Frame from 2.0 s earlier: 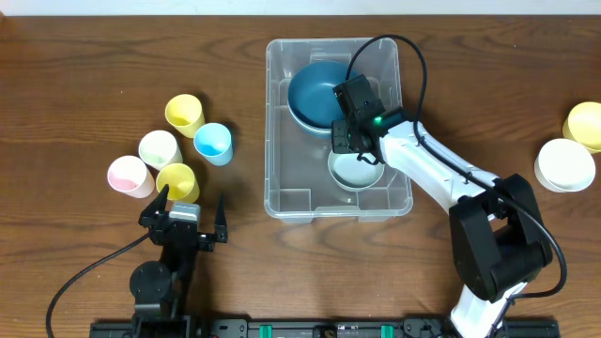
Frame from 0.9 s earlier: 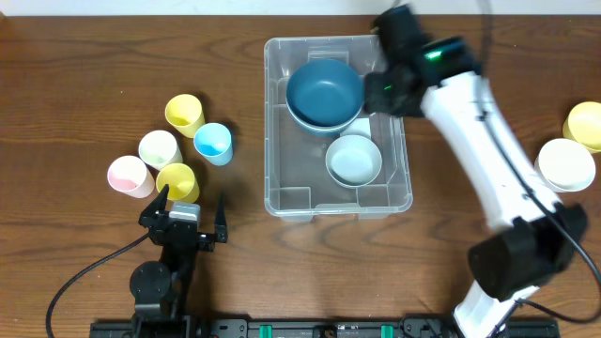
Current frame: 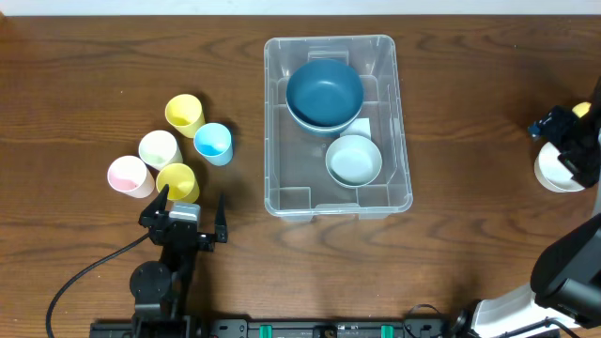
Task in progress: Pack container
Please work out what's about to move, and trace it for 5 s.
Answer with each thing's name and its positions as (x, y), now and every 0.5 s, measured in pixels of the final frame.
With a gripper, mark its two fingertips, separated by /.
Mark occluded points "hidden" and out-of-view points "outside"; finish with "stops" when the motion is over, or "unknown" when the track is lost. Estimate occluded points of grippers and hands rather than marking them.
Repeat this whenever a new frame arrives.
white bowl: (564, 165) (564, 165) (564, 165) (563, 166) (562, 167) (560, 168) (559, 168) (559, 170) (553, 139) (492, 96) (403, 109)
robot's right gripper: (536, 138)/(573, 174) (533, 133)/(569, 166) (524, 148)/(562, 176) (517, 157)/(554, 183) (527, 163)/(543, 174) (540, 145)/(542, 146) (539, 146)/(550, 154) (532, 161)/(535, 163) (538, 138)/(538, 138) (448, 51)/(448, 51) (362, 115)/(362, 115)

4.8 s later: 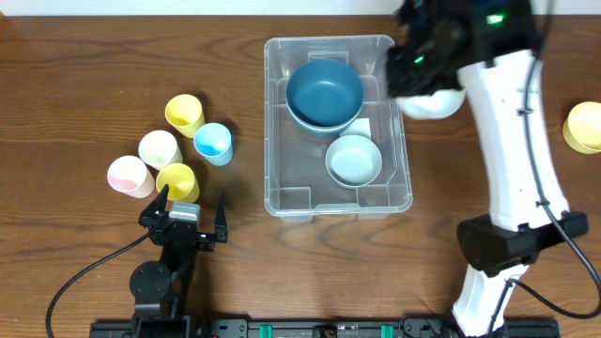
white bowl: (430, 89) (372, 131) (363, 148) (358, 159) (357, 160) (361, 155) stops
robot's right gripper: (390, 85)/(390, 85) (338, 140)/(338, 140) (331, 163)/(331, 163) (330, 172)/(332, 172) (328, 165)/(334, 164) (334, 153)/(341, 151) (331, 150)/(352, 145) (360, 79)/(410, 81) (543, 65)/(590, 93) (581, 94)/outside (551, 123)/(597, 137)

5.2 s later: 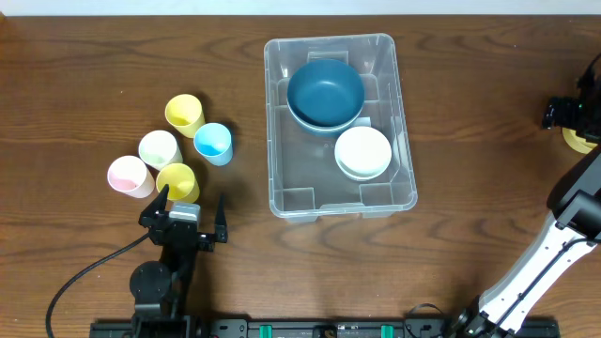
yellow bowl: (589, 128) (589, 128) (589, 130) (588, 136) (577, 117) (526, 111) (455, 121) (384, 132) (366, 142) (365, 150) (365, 151)
robot's right gripper: (547, 128)/(590, 140) (548, 126)/(581, 135) (560, 129)/(573, 132) (567, 131)/(568, 131) (561, 115)/(561, 115) (488, 37)/(488, 37) (361, 92)/(361, 92) (340, 137)/(340, 137) (337, 145)/(337, 145) (338, 155)/(342, 153) (338, 151)/(344, 149)

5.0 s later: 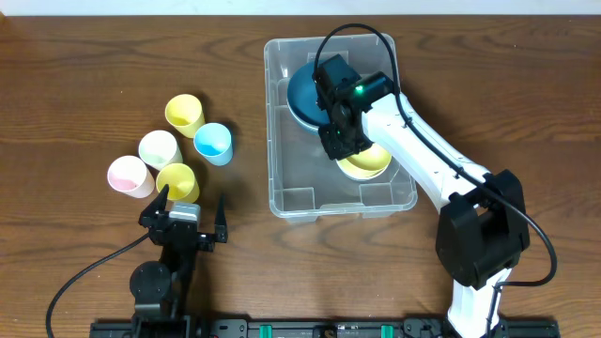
robot's left gripper: (162, 189)/(212, 189) (162, 189)/(212, 189) (162, 189)/(212, 189) (162, 189)/(212, 189) (162, 189)/(212, 189) (162, 189)/(212, 189) (162, 189)/(212, 189) (178, 190)/(223, 191) (154, 186)/(207, 180) (143, 195)/(195, 176) (159, 194)/(207, 181)
robot's right gripper: (337, 151)/(345, 149) (340, 150)/(340, 150) (326, 150)/(354, 142) (361, 94)/(412, 98) (474, 87)/(519, 114) (502, 115)/(543, 147) stops

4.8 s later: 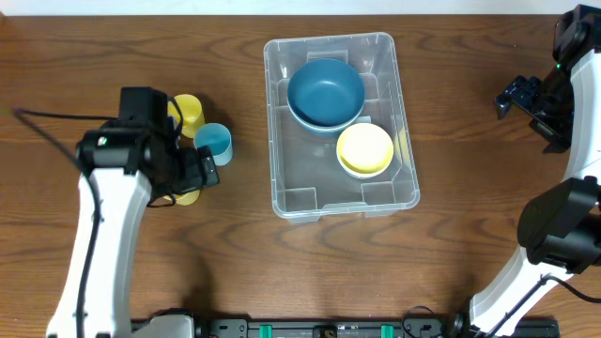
yellow cup: (177, 183) (177, 183) (178, 185) (180, 186) (181, 187) (182, 190) (198, 175) (269, 143) hidden (306, 147) (307, 147)
robot's left gripper: (154, 191)/(203, 176) (169, 195)/(214, 186) (183, 188)/(207, 183) (190, 187)/(200, 185) (189, 191)/(197, 189) (191, 199)/(192, 199) (195, 173)/(196, 172) (292, 147)/(293, 147) (314, 145)/(315, 145) (314, 150)/(315, 150) (313, 155)/(314, 155)

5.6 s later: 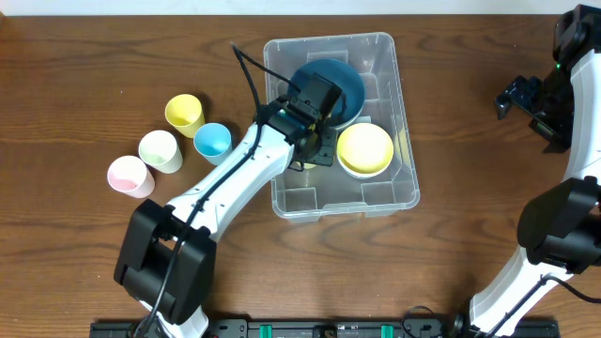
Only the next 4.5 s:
pink cup: (131, 177) (131, 177) (131, 177) (131, 177) (131, 177) (129, 177) (126, 178) (124, 179) (127, 182) (86, 161)
robot's left gripper: (302, 149)/(323, 152) (272, 110)/(322, 113) (115, 151)/(161, 119) (75, 216)/(104, 171) (79, 230)/(103, 187) (92, 223)/(116, 184) (98, 220)/(119, 188) (109, 205)/(110, 203) (113, 204)/(114, 204) (75, 183)/(76, 182)

